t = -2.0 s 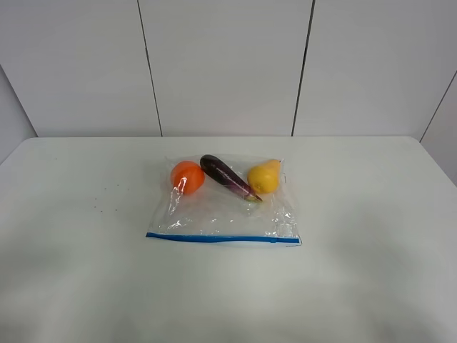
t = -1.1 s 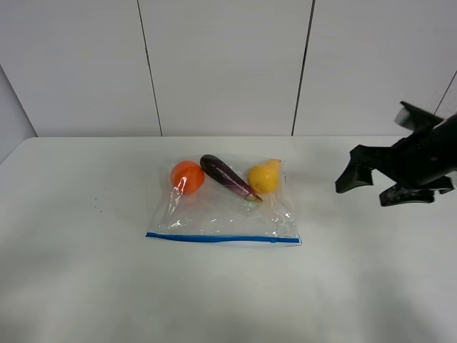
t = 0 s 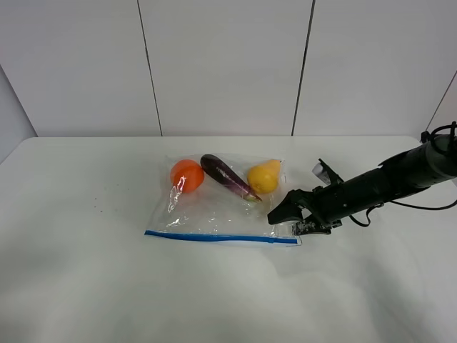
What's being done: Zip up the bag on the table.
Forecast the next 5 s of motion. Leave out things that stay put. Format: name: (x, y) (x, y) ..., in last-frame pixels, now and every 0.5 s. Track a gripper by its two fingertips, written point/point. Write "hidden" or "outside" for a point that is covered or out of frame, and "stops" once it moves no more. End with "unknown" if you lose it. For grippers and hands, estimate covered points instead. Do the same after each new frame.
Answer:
clear zip bag with blue zipper and produce: (224, 200) (224, 200) (221, 198) (216, 197) (208, 192) (207, 191) (206, 189) stops
left gripper: outside outside outside outside outside outside outside outside (209, 213)/(176, 234) (234, 221)/(202, 245) (248, 209)/(224, 232)
right gripper: (269, 219)/(293, 230) (270, 221)/(291, 229) (280, 228)/(285, 232) (273, 224)/(276, 228) (262, 212)/(264, 217) (261, 210)/(263, 216) (261, 208)/(262, 214) stops

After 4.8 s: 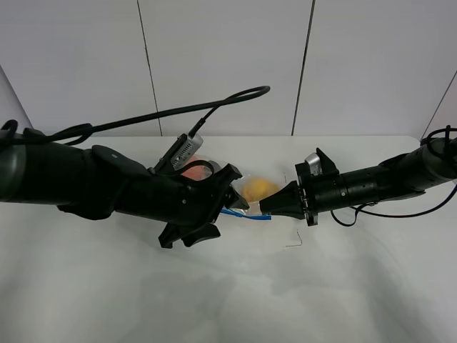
clear zip bag with blue zipper and produce: (206, 187) (206, 187) (206, 187) (206, 187) (205, 186) (204, 179) (201, 178) (200, 180) (199, 181) (198, 184) (198, 184)
left gripper: (248, 208)/(219, 234) (247, 211)/(230, 229) (246, 214)/(239, 224) (245, 214)/(239, 223) (240, 210)/(237, 215) (213, 183)/(210, 187) (157, 165)/(154, 170) (127, 163)/(125, 168) (119, 162)/(116, 167) (108, 148)/(87, 171) (81, 157)/(48, 165)

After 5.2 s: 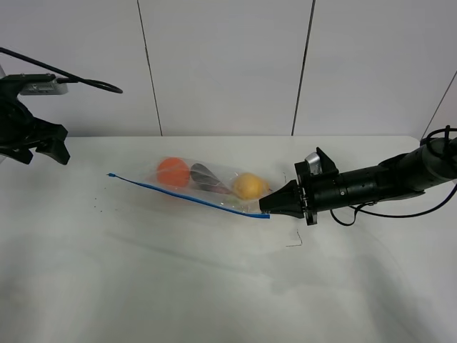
clear zip bag with blue zipper and produce: (198, 184) (198, 185) (198, 185) (198, 185) (198, 185) (198, 186) (198, 186) (198, 186) (198, 187) (196, 198) (197, 218)
left gripper: (66, 163)/(29, 162) (51, 181)/(9, 179) (38, 155)/(0, 150) outside outside outside outside outside outside outside outside
right gripper: (259, 203)/(261, 209) (259, 203)/(261, 209) (260, 203)/(261, 209) (260, 203)/(261, 209) (260, 203)/(261, 209) (260, 203)/(261, 209) (260, 203)/(261, 209) (260, 203)/(261, 209) (260, 204)/(261, 210) (257, 195)/(270, 216) (281, 165)/(311, 177)

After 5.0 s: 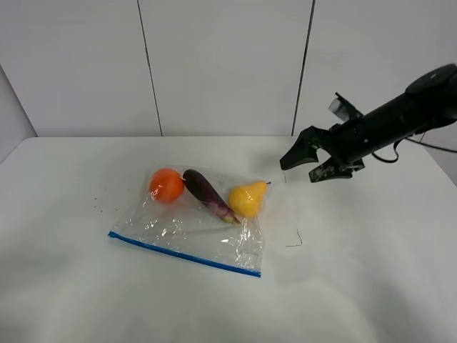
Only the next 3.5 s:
right gripper: (281, 165)/(311, 177) (348, 181)/(392, 178) (393, 249)/(438, 245) (430, 286)/(456, 289) outside outside outside outside

